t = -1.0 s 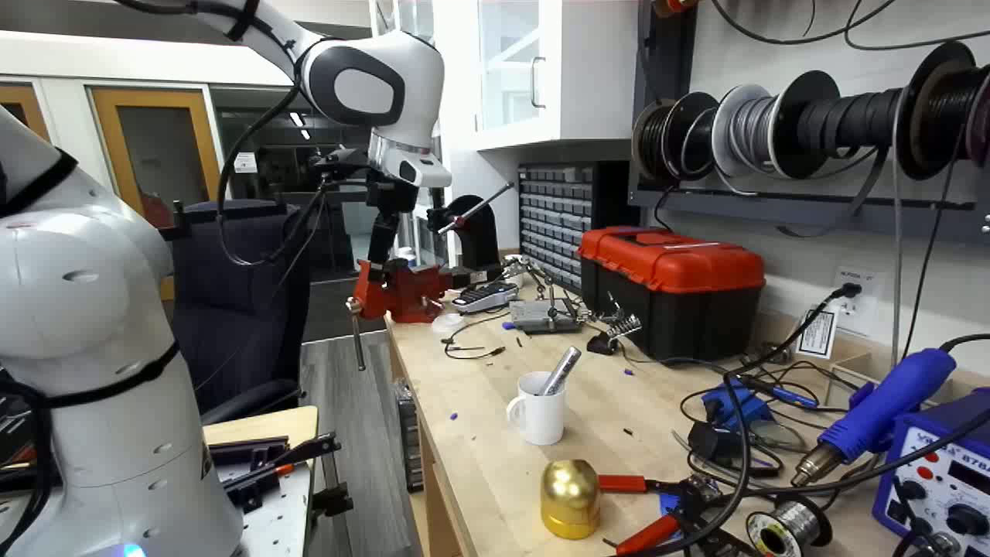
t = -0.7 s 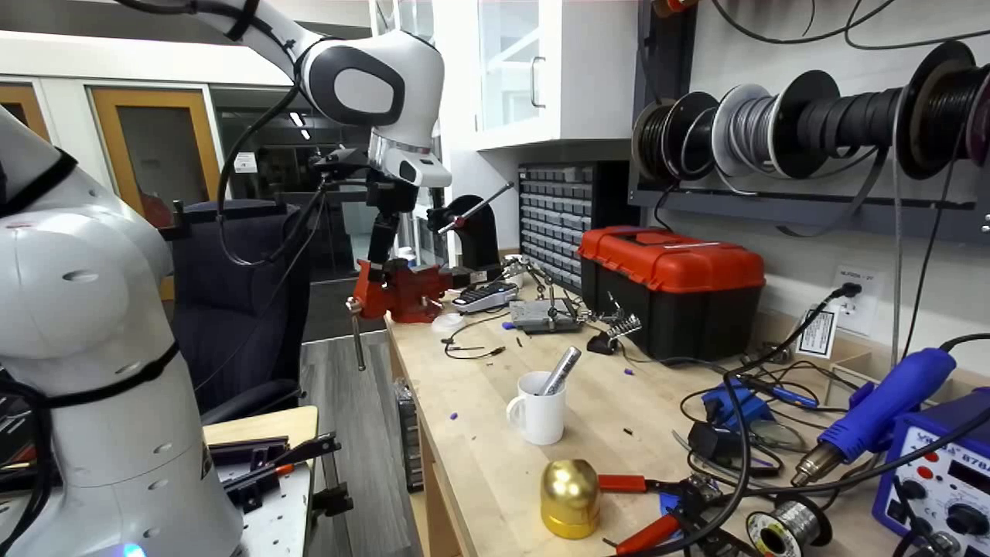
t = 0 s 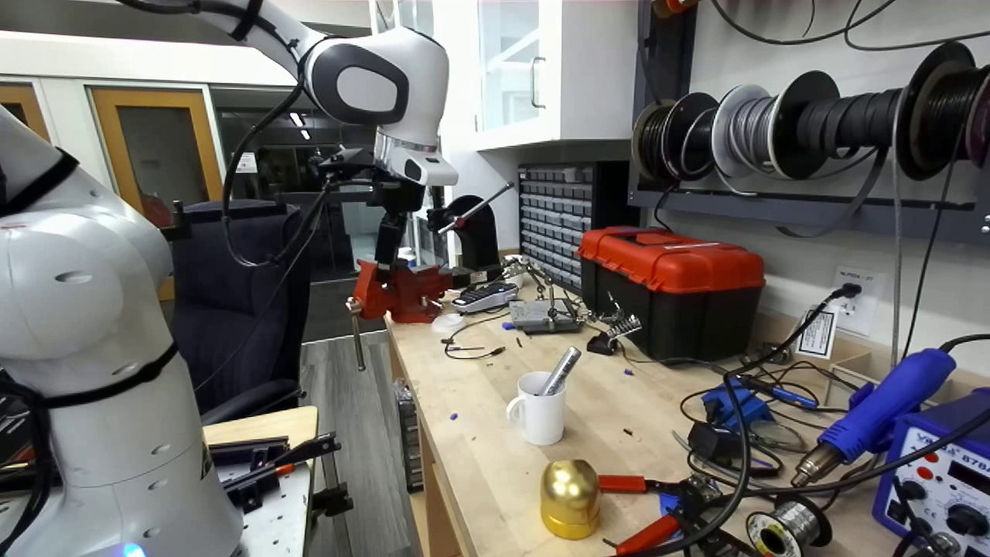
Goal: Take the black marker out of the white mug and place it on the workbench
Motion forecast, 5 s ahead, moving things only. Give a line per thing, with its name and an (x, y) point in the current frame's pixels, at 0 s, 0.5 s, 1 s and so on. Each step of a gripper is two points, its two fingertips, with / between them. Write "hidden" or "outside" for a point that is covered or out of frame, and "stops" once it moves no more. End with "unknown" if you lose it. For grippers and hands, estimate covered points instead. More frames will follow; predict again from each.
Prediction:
gripper: (384, 280)/(392, 259) (427, 276)/(432, 257) (466, 261)/(470, 246) (498, 263)/(498, 247) (504, 268)/(504, 251) (521, 282)/(518, 267) (544, 303)/(537, 287) (571, 320)/(561, 300) (588, 330)/(576, 310) (588, 351)/(577, 329) (586, 362)/(576, 339)

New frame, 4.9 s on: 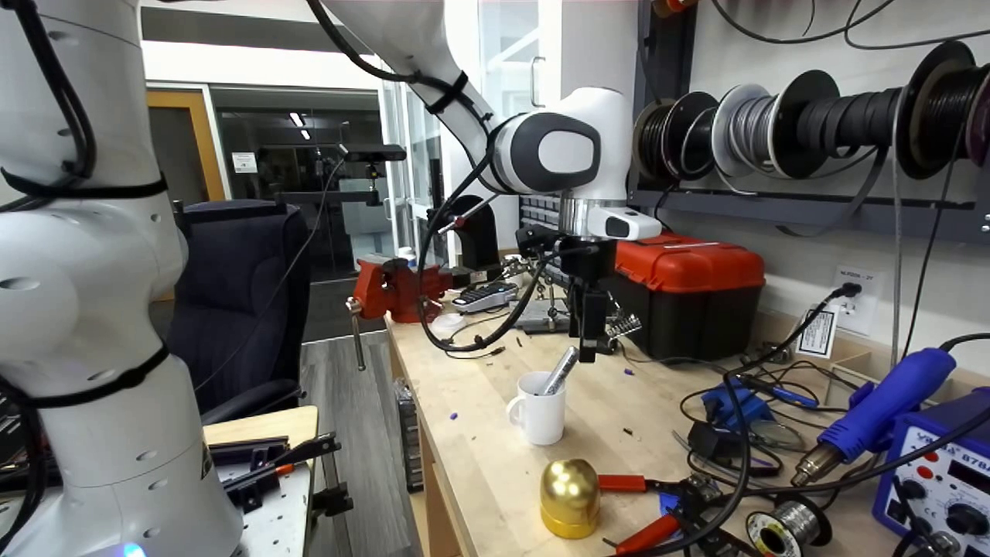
black marker with grey barrel: (551, 385) (551, 385) (551, 385) (549, 386) (547, 382) (546, 373) (534, 333) (509, 285) (513, 288) (519, 305) (529, 331)
gripper: (587, 362)/(576, 339) (578, 370)/(566, 347) (573, 379)/(562, 358) (570, 377)/(565, 369) (569, 377)/(567, 372) (567, 362)/(565, 358) (556, 312)/(555, 308) (532, 263)/(529, 261) (527, 268)/(524, 266) (541, 295)/(538, 293) (543, 318)/(540, 316)

